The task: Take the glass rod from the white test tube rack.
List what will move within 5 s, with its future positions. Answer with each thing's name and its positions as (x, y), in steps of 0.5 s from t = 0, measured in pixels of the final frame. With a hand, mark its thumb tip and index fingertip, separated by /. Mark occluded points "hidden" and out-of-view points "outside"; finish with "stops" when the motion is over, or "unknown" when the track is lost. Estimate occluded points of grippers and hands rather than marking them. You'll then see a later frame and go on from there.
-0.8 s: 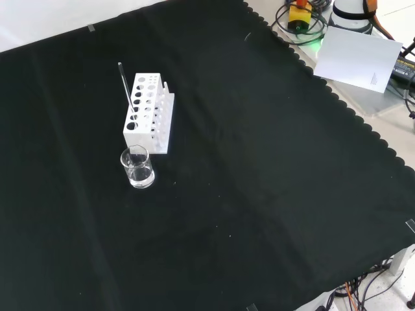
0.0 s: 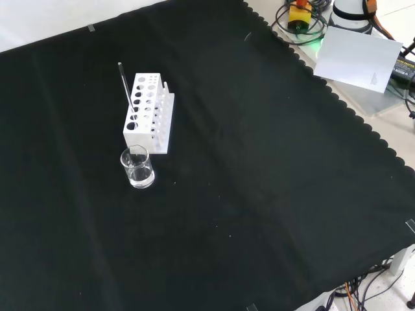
white five-fingered robot hand: outside outside outside (171, 6)/(124, 0) (160, 10)/(113, 2) (141, 27)/(95, 21) (126, 49)/(84, 46) (127, 55)/(89, 53) (129, 62)/(95, 61) (129, 67)/(100, 66) (130, 73)/(108, 74)

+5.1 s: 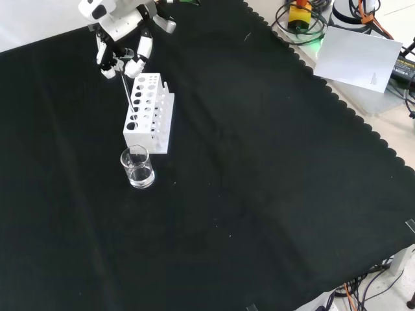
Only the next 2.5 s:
glass rod: (130, 99) (128, 99) (129, 93) (131, 83) (134, 73) (139, 67)
white five-fingered robot hand: (130, 74)/(110, 75) (128, 73)/(114, 75) (130, 65)/(118, 67) (133, 53)/(121, 55) (137, 41)/(124, 42) (144, 34)/(130, 34)

